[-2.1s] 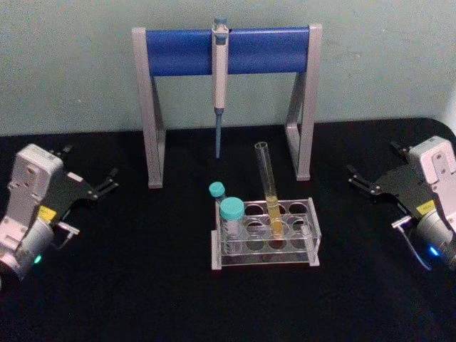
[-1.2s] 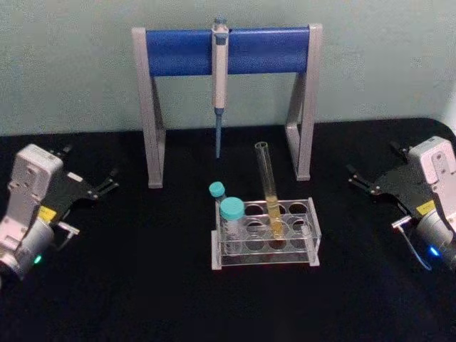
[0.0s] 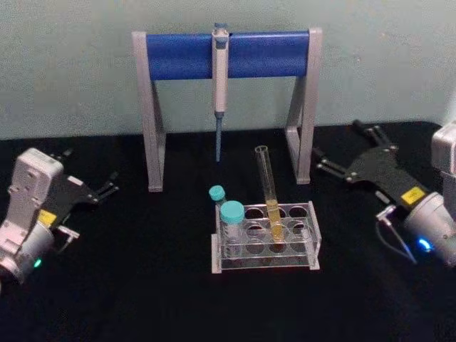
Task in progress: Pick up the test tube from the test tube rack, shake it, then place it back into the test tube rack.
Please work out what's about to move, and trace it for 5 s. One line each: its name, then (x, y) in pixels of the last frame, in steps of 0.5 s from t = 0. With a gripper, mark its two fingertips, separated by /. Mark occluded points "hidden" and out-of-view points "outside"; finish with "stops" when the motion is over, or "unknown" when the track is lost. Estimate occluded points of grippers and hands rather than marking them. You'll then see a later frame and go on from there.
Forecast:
glass test tube with yellow liquid: (270, 194) (270, 194) (270, 194) (270, 194) (270, 194) (270, 194) (272, 187) (278, 170) (293, 129) (296, 130) (292, 144)
robot's right gripper: (317, 154)/(356, 127) (267, 172)/(301, 142) (252, 182)/(284, 154) (251, 186)/(283, 159) (251, 186)/(283, 159) (253, 184)/(281, 160) (260, 177)/(273, 167) (268, 162)/(276, 156) (293, 114)/(302, 108) (296, 115)/(305, 108) (287, 122)/(296, 114)

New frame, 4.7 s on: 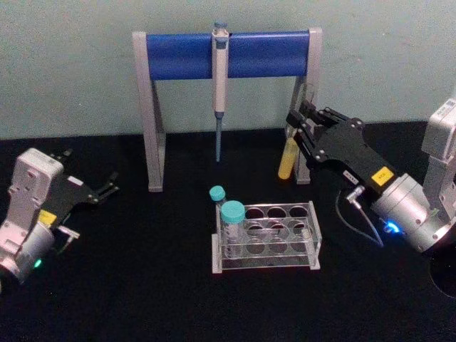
glass test tube with yellow liquid: (295, 132) (289, 152) (310, 134) (319, 118) (295, 135) (325, 152) (329, 128) (294, 130) (303, 158) (329, 140) (297, 133)
robot's right gripper: (294, 116)/(303, 109) (290, 135)/(297, 127) (325, 137)/(332, 129) (316, 106)/(325, 98) (289, 118)/(297, 111) (323, 143)/(330, 136) (330, 115)/(339, 107) (289, 113)/(298, 106) (297, 147)/(303, 139) (325, 129)/(333, 120) (295, 112)/(304, 105)

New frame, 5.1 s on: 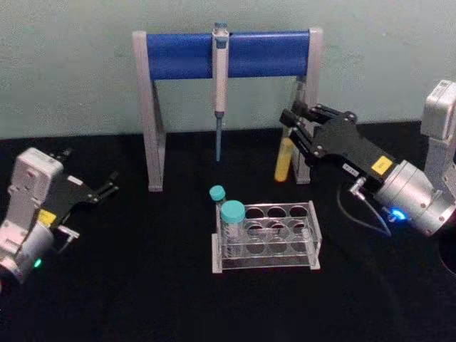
glass test tube with yellow liquid: (290, 132) (306, 162) (329, 131) (302, 127) (304, 144) (295, 151) (286, 164) (283, 170) (281, 177) (278, 186) (276, 194)
robot's right gripper: (288, 115)/(296, 108) (304, 144)/(310, 135) (326, 118)/(334, 110) (294, 113)/(302, 106) (300, 137)/(308, 128) (293, 138)/(300, 130) (283, 154)/(289, 145) (280, 156)/(287, 148) (278, 161)/(284, 154) (274, 171)/(281, 163) (271, 177)/(277, 169)

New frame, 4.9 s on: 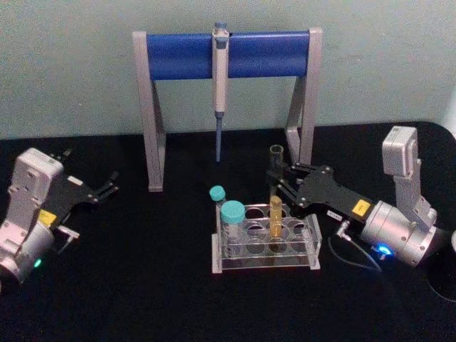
robot's right gripper: (271, 175)/(278, 168) (269, 180)/(276, 173) (271, 181)/(277, 174) (271, 181)/(277, 174) (266, 184)/(279, 169) (260, 191)/(285, 163) (260, 188)/(287, 157) (313, 120)/(355, 99) (334, 165)/(376, 149) (334, 173)/(375, 159) (334, 173)/(375, 158)

